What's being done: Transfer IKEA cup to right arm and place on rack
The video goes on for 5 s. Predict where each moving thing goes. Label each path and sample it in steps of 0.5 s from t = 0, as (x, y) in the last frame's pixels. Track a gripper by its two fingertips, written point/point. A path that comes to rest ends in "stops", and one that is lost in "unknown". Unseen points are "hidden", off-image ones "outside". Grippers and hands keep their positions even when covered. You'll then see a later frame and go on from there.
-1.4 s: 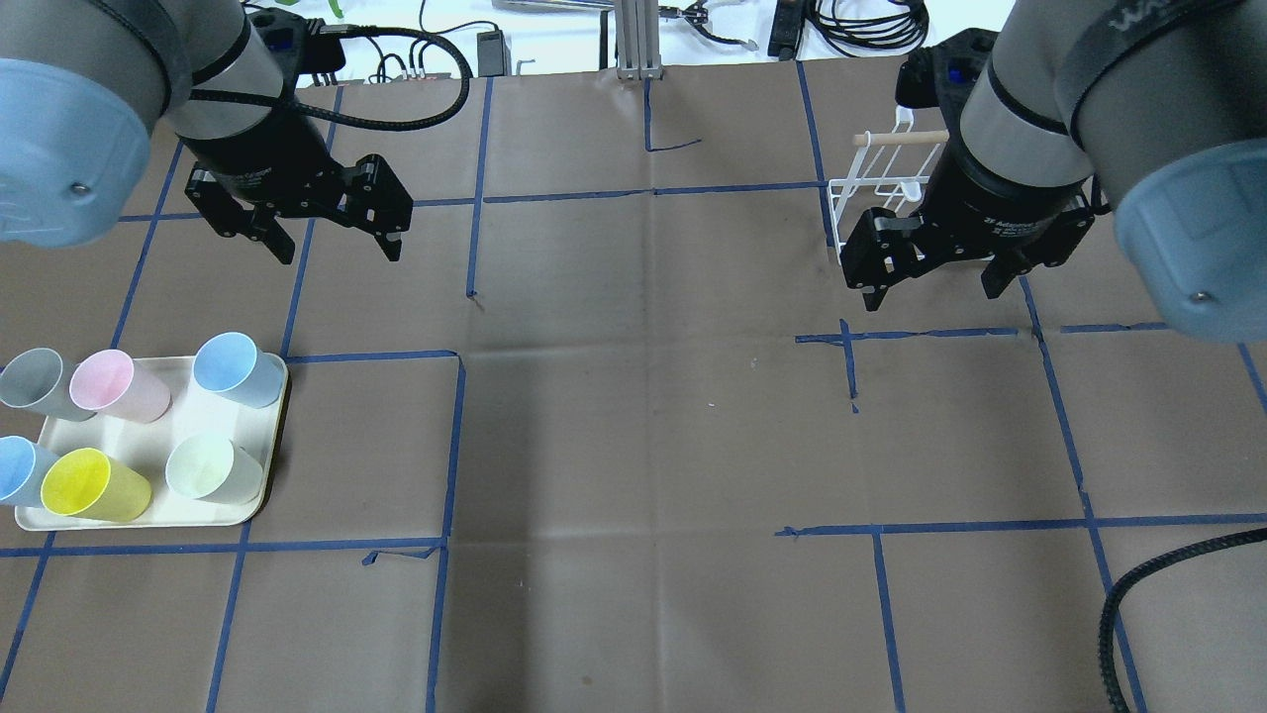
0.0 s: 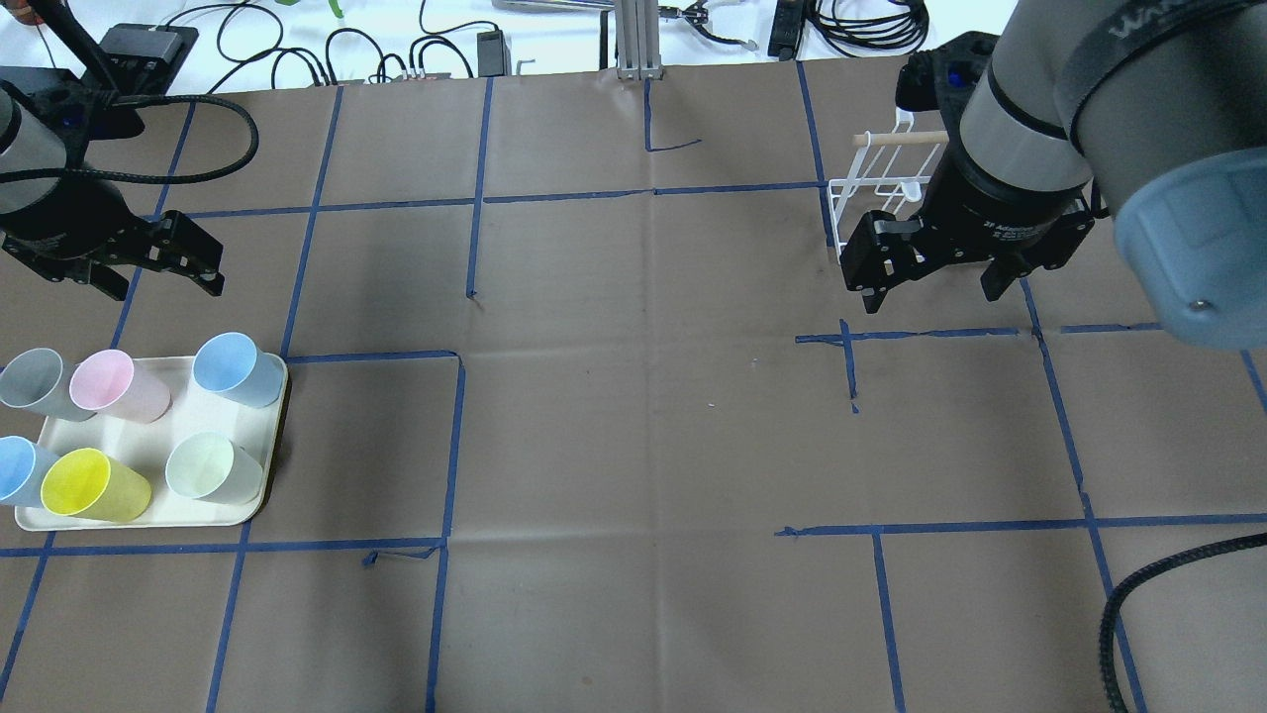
light blue cup: (238, 370) (238, 370) (238, 370) (238, 370) (238, 370) (238, 370) (234, 373) (214, 361) (174, 321) (167, 224) (259, 127)
robot's left gripper: (130, 294)/(219, 289) (147, 302)/(229, 299) (185, 329)/(259, 327) (218, 358)/(288, 358) (222, 383)/(290, 381) (217, 377)/(282, 375) (236, 378)/(267, 376) (244, 369)/(246, 369) (197, 314)/(198, 314) (177, 207)/(179, 207) (274, 115)/(276, 115)
robot's right gripper: (871, 303)/(980, 293) (871, 302)/(980, 292) (870, 305)/(978, 295) (864, 305)/(972, 295) (861, 306)/(968, 297) (860, 301)/(966, 292) (860, 299)/(966, 290) (854, 296)/(959, 288) (777, 243)/(876, 247) (699, 175)/(788, 207) (675, 148)/(744, 206)

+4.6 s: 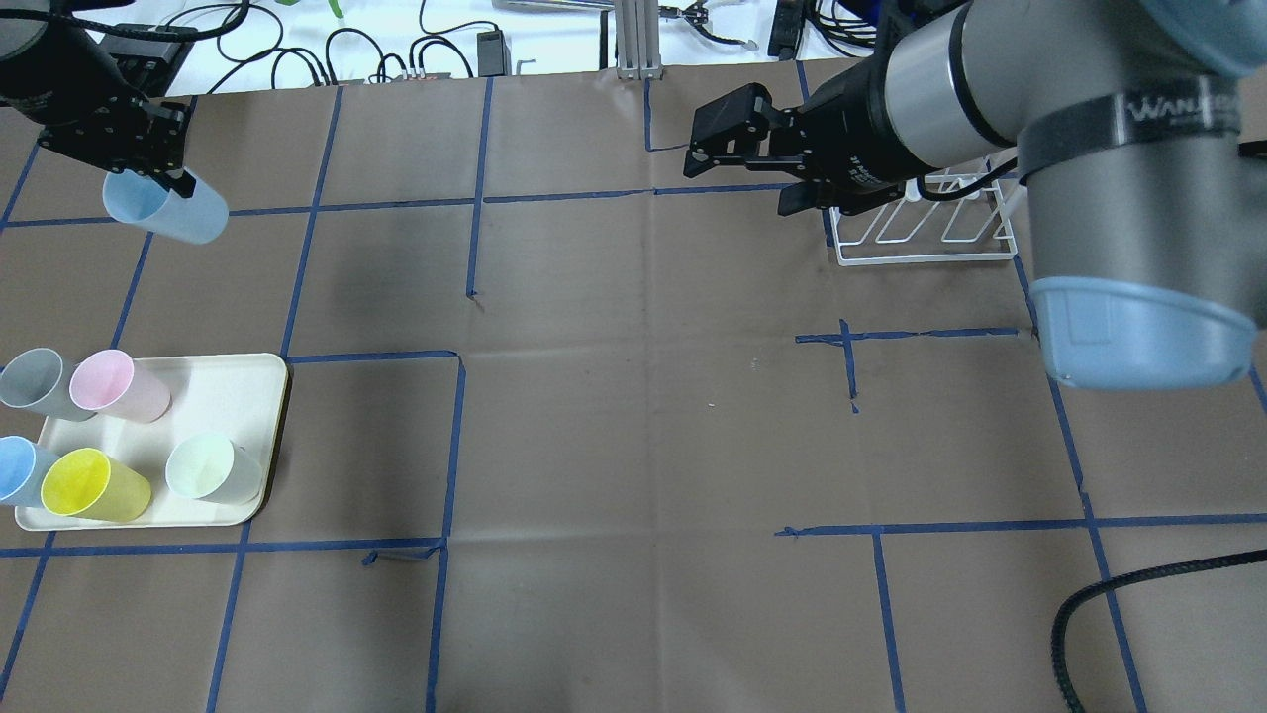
light blue cup: (166, 204) (284, 110) (393, 63) (487, 66) (552, 115) (593, 161) (603, 164) stops
robot's left gripper: (189, 189)/(191, 189) (296, 99)/(298, 99) (404, 67)/(405, 67) (489, 77)/(490, 78) (550, 160)/(551, 161) (597, 194)/(598, 194) stops
robot's right gripper: (690, 166)/(775, 205) (674, 142)/(739, 202) (682, 90)/(714, 171) (685, 110)/(696, 191) (683, 126)/(693, 206) (681, 134)/(691, 212) (673, 144)/(685, 220) (650, 139)/(665, 214) (627, 135)/(644, 210) (610, 127)/(629, 202) (606, 123)/(626, 197)

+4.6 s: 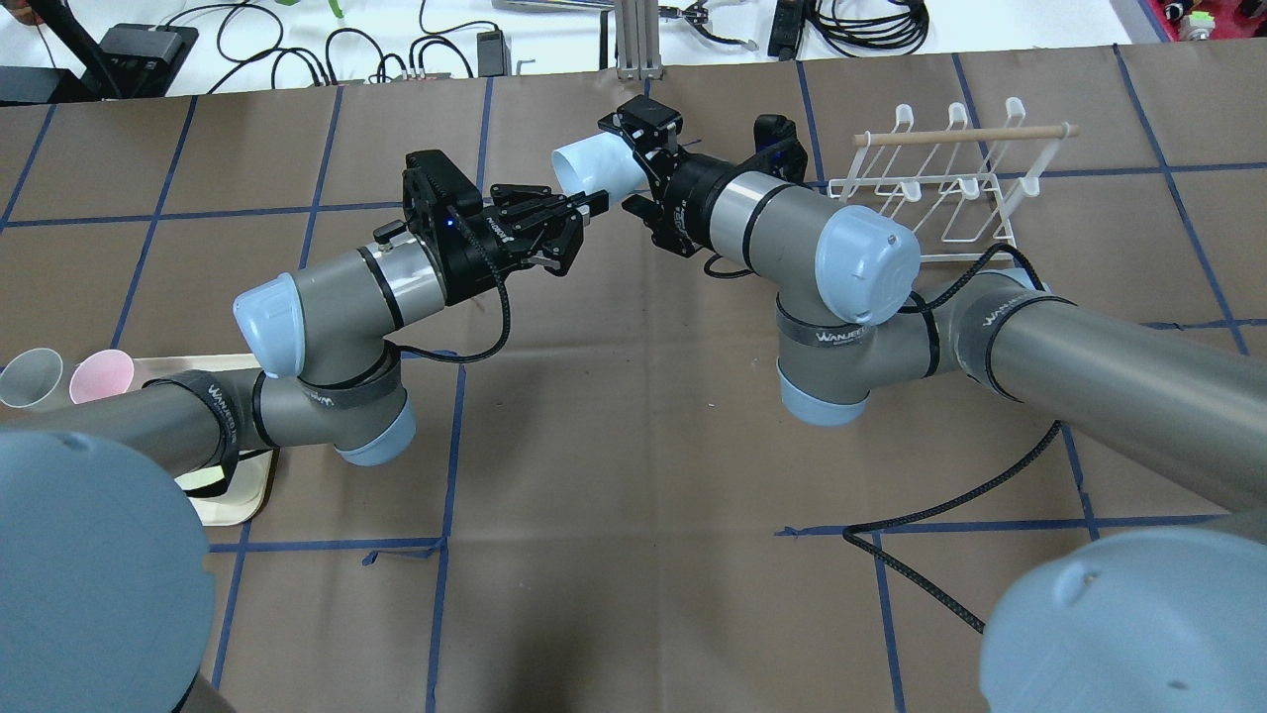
light blue cup: (604, 164) (603, 165) (602, 166) (602, 167) (602, 168) (602, 168) (602, 168) (600, 170) (604, 162) (621, 144) (694, 92)
robot's left gripper: (606, 196)/(607, 197) (606, 196)/(608, 197) (606, 197)/(607, 198) (606, 197)/(607, 198) (607, 197)/(608, 198) (606, 196)/(608, 197) (600, 189)/(609, 196) (572, 173)/(612, 205) (493, 152)/(544, 188) (418, 136)/(467, 157) (400, 108)/(458, 110)
robot's right gripper: (608, 124)/(628, 199) (606, 122)/(626, 196) (605, 122)/(626, 196) (603, 123)/(623, 197) (600, 127)/(619, 194) (599, 131)/(615, 188) (598, 133)/(614, 186) (598, 132)/(613, 185) (600, 124)/(615, 177) (621, 102)/(634, 156) (694, 39)/(715, 89)

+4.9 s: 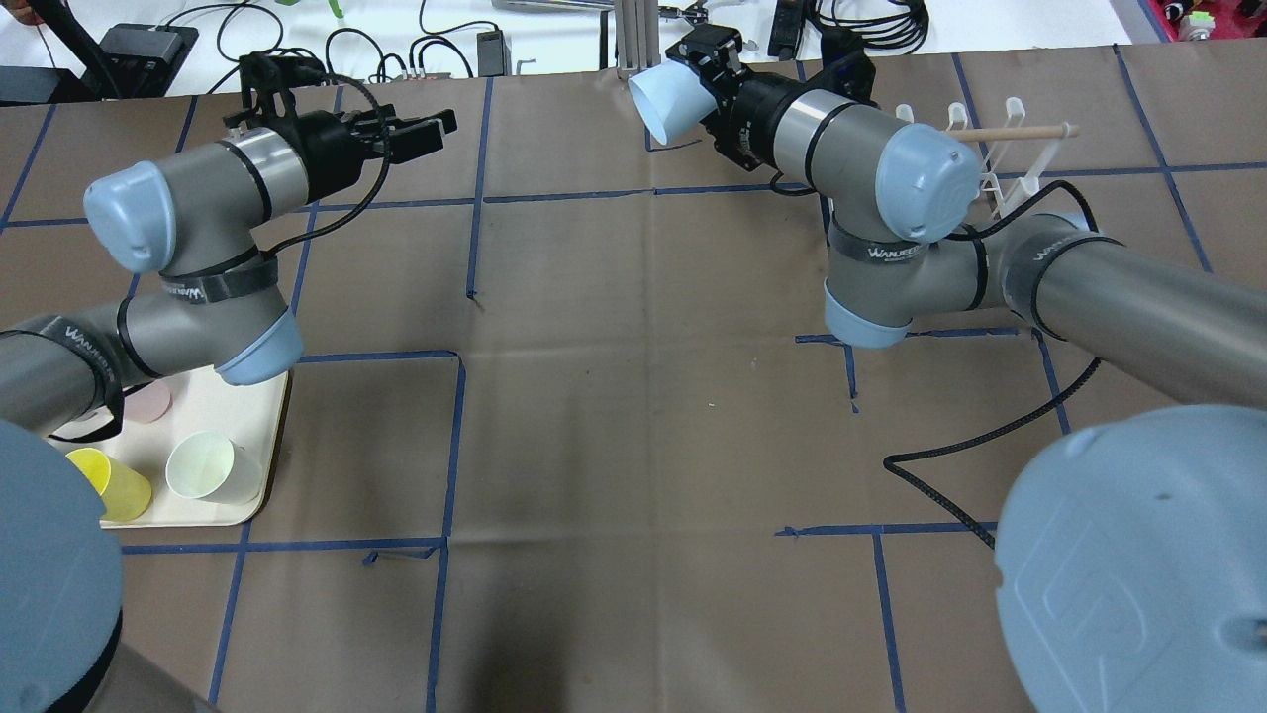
light blue cup: (673, 99) (767, 68) (852, 37) (910, 10) (924, 33) (915, 67) (905, 103) (895, 141) stops
robot's left gripper: (398, 112)/(453, 118) (389, 114)/(460, 113) (335, 173)/(420, 165) (301, 218)/(395, 213) (302, 236)/(396, 232) (240, 268)/(334, 264) (139, 359)/(225, 353) (134, 404)/(216, 397) (169, 433)/(247, 427) (194, 449)/(268, 443) (205, 466)/(279, 462)
robot's right gripper: (675, 53)/(691, 106) (754, 14)/(794, 38) (833, 5)/outside outside (892, 26)/(943, 14) (885, 54)/(935, 43) (880, 70)/(929, 61) (877, 77)/(932, 67) (873, 77)/(941, 64) (879, 49)/(951, 34) outside

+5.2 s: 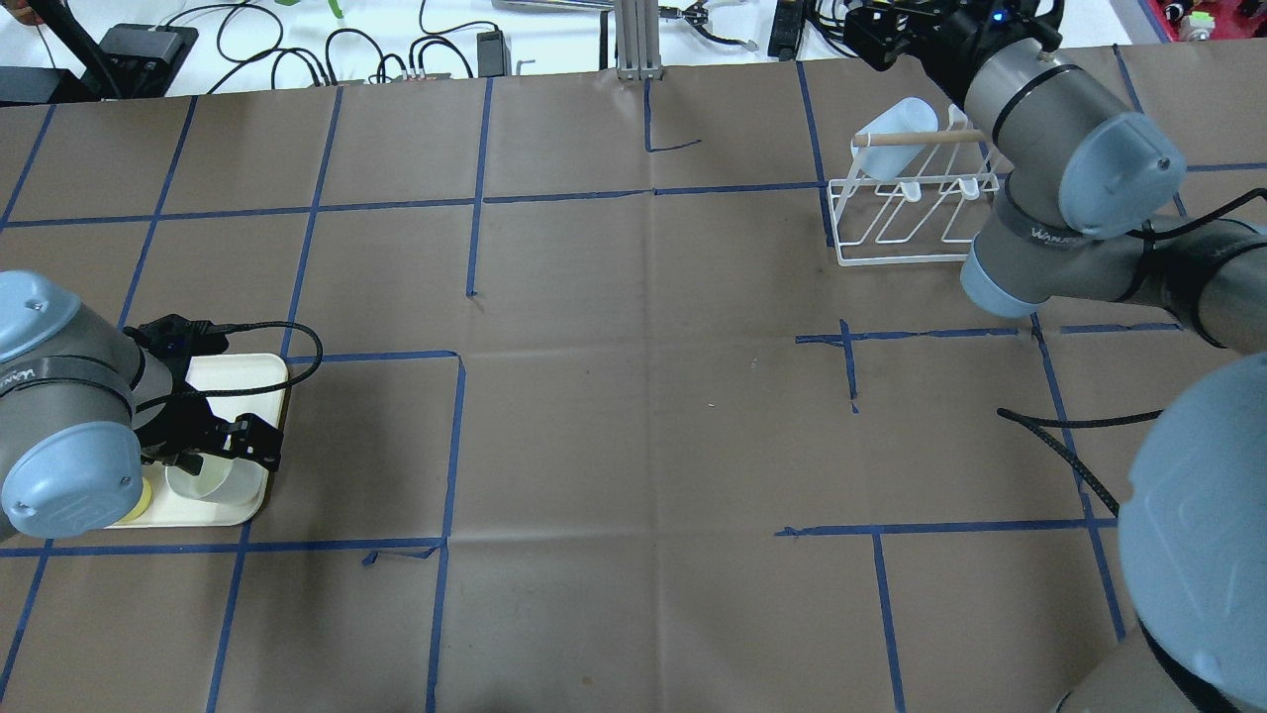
pale greenish-white cup: (214, 469) (214, 469) (210, 467) (184, 444) (103, 363) (137, 254) (259, 141) (359, 86) (440, 96) (488, 113) (534, 121)
robot's left gripper: (202, 468)/(276, 464) (213, 469)/(266, 466) (239, 466)/(241, 466) (215, 441)/(217, 441) (132, 354)/(135, 354) (159, 247)/(161, 246) (277, 119)/(279, 119) (373, 79)/(374, 80) (448, 114)/(450, 115) (499, 143)/(500, 144) (548, 143)/(550, 144)
robot's right gripper: outside outside outside/(755, 17) (682, 15)/(718, 82) (683, 60)/(710, 131) (685, 92)/(706, 165) (693, 99)/(704, 179) (693, 97)/(704, 177) (690, 98)/(701, 178) (691, 98)/(701, 177) (696, 111)/(705, 189)

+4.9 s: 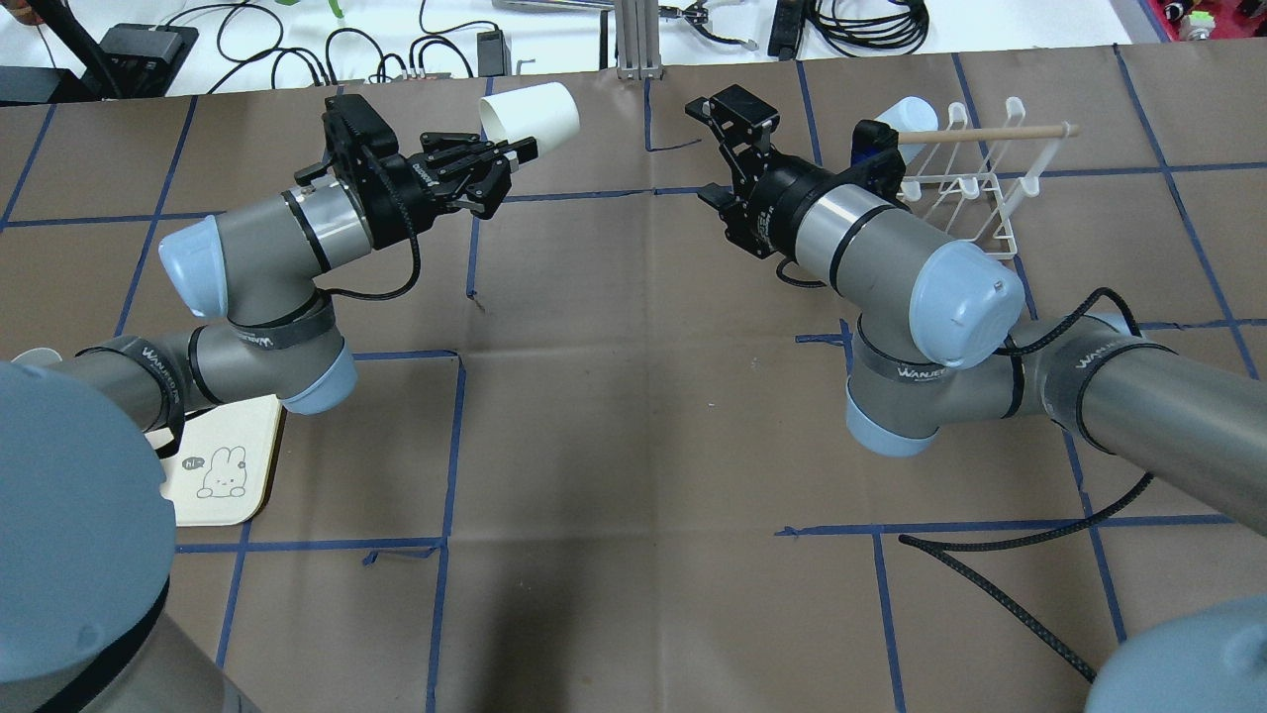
pale greenish-white cup: (529, 121) (555, 123) (582, 125) (582, 125) (582, 127) (584, 128) (584, 129) (587, 130) stops
robot's left gripper: (535, 143)/(536, 144) (583, 147)/(585, 148) (591, 150)/(592, 151) (591, 150)/(593, 152) (592, 151)/(593, 152) (593, 153)/(594, 154) (593, 153)/(595, 154) (594, 154)/(595, 155) stops
robot's right gripper: (694, 108)/(704, 186) (699, 111)/(708, 189) (677, 121)/(688, 197) (624, 116)/(638, 192) (605, 100)/(619, 175) (603, 98)/(617, 173) (600, 90)/(615, 165) (591, 86)/(606, 160) (588, 85)/(603, 159) (587, 84)/(602, 157) (589, 92)/(599, 143)

